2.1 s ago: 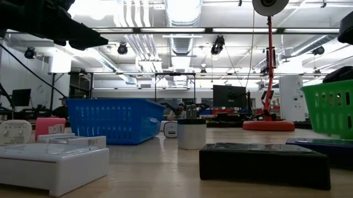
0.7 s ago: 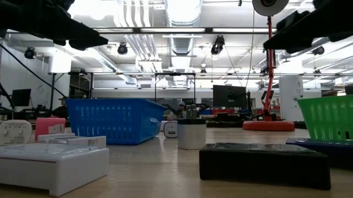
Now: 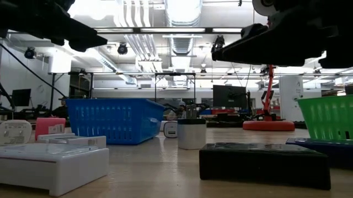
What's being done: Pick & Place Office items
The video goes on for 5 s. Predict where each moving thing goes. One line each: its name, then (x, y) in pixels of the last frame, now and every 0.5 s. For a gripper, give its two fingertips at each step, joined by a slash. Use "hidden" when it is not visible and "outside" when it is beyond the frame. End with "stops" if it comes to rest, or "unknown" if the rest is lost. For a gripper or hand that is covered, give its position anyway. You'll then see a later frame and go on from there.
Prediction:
pink USB wall charger: (50, 129) (50, 129) (50, 129) (50, 129) (50, 129) (50, 129) (54, 128) (64, 125) hidden (97, 89) (116, 54)
robot's left gripper: (107, 42)/(97, 35) (105, 53)/(93, 45) (87, 86)/(73, 76) (70, 109)/(58, 103) (64, 118)/(52, 118) (59, 123)/(49, 126) (54, 127)/(44, 131) (68, 126)/(63, 129) (81, 119)/(77, 123) (92, 96)/(90, 99) (121, 57)/(117, 56)
robot's right gripper: (224, 55)/(215, 57) (225, 45)/(215, 48) (225, 46)/(216, 49) (226, 47)/(216, 50) (229, 48)/(219, 51) (229, 48)/(219, 51) (229, 48)/(219, 51) (229, 48)/(219, 51) (229, 48)/(219, 51) (228, 46)/(218, 50) (213, 15)/(206, 21)

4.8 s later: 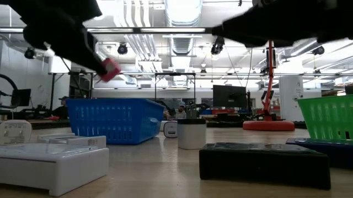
pink USB wall charger: (109, 70) (127, 30) (142, 19) (169, 13) (182, 12) (184, 12) (184, 13) (184, 14) (184, 15) (183, 18) (183, 20)
robot's left gripper: (110, 72)/(107, 72) (129, 36)/(125, 33) (145, 27)/(142, 23) (171, 18)/(169, 13) (184, 16)/(183, 11) (184, 17)/(183, 12) (185, 18)/(184, 14) (185, 20)/(184, 16) (185, 20)/(184, 16) (182, 32)/(181, 28) (173, 48)/(167, 42)
robot's right gripper: (221, 27)/(213, 32) (197, 12)/(193, 19) (185, 6)/(183, 16) (185, 8)/(182, 19) (184, 7)/(181, 18) (184, 6)/(181, 15) (182, 2)/(180, 11) (181, 8)/(180, 14) (181, 10)/(180, 15) stops

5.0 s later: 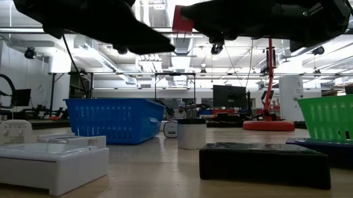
pink USB wall charger: (183, 20) (189, 30) (209, 41) (230, 53) (261, 63) (308, 54) (341, 74) hidden hidden hidden hidden
robot's left gripper: (173, 48)/(167, 42) (161, 58)/(151, 54) (159, 60)/(150, 57) (159, 60)/(150, 56) (159, 60)/(150, 56) (159, 60)/(150, 56) (159, 60)/(150, 57) (159, 61)/(149, 57) stops
robot's right gripper: (182, 13)/(180, 18) (186, 25)/(183, 29) (201, 38)/(197, 41) (229, 51)/(223, 53) (259, 65)/(250, 68) (311, 64)/(296, 69) outside/(337, 80) outside outside outside outside

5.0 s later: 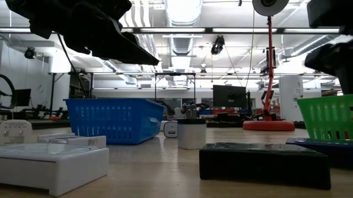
green plastic basket: (329, 120) (329, 120) (329, 120) (329, 120) hidden hidden hidden hidden (336, 122) stops
dark blue rectangular box: (325, 152) (325, 152) (325, 152) (325, 152) (325, 152) (325, 152) (325, 152) (325, 152) (324, 153) (335, 144) (332, 129)
robot's left gripper: (158, 63)/(148, 60) (158, 63)/(148, 60) (156, 66)/(145, 65) (155, 68)/(143, 67) (154, 69)/(140, 69) (154, 65)/(138, 65) (151, 50)/(136, 46) (151, 50)/(135, 46) (151, 50)/(136, 46) (151, 48)/(136, 44) (150, 49)/(133, 44)
robot's right gripper: outside outside/(349, 46) outside/(331, 99) (349, 89)/(309, 102) (352, 97)/(312, 111) outside/(332, 139) outside/(338, 159) outside/(337, 158) outside outside outside/(327, 132)

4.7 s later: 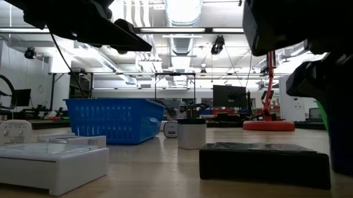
dark blue rectangular box: (342, 137) (326, 123) (310, 108) (258, 71) (182, 18) (158, 15) (157, 17) (153, 18) (151, 19) (151, 21) (152, 28)
robot's left gripper: (151, 48)/(135, 44) (150, 49)/(133, 44) (149, 51)/(131, 48) (145, 50)/(128, 46) (121, 28)/(100, 14) (122, 26)/(98, 10) (139, 32)/(123, 18) (148, 32)/(133, 19) (142, 25)/(140, 23) (142, 28)/(140, 26) (142, 34)/(139, 32)
robot's right gripper: outside outside/(319, 127) (326, 120)/(321, 120) (237, 65)/(235, 66) (170, 3)/(171, 4) (150, 11)/(151, 12) (149, 9)/(151, 10) (146, 15)/(147, 16) (145, 15)/(146, 17) (145, 19)/(146, 20) (143, 15)/(149, 24)

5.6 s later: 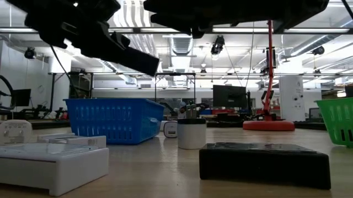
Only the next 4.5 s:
dark blue rectangular box: (135, 61) (125, 82) (113, 102) (111, 109) (111, 111) (112, 114) (113, 119) stops
robot's left gripper: (135, 64)/(132, 63) (124, 81)/(121, 81) (116, 104)/(112, 105) (113, 109)/(109, 109) (113, 109)/(108, 110) (120, 104)/(103, 104) (125, 94)/(110, 94) (141, 76)/(130, 76) (142, 47)/(134, 44) (130, 38)/(121, 32)
robot's right gripper: (147, 7)/(153, 19) (158, 13)/(161, 24) (163, 15)/(165, 26) (163, 17)/(166, 27) (163, 17)/(166, 28) (164, 20)/(166, 30) (164, 21)/(166, 31) (166, 24)/(167, 34) (172, 31)/(171, 43) (195, 41)/(186, 57)

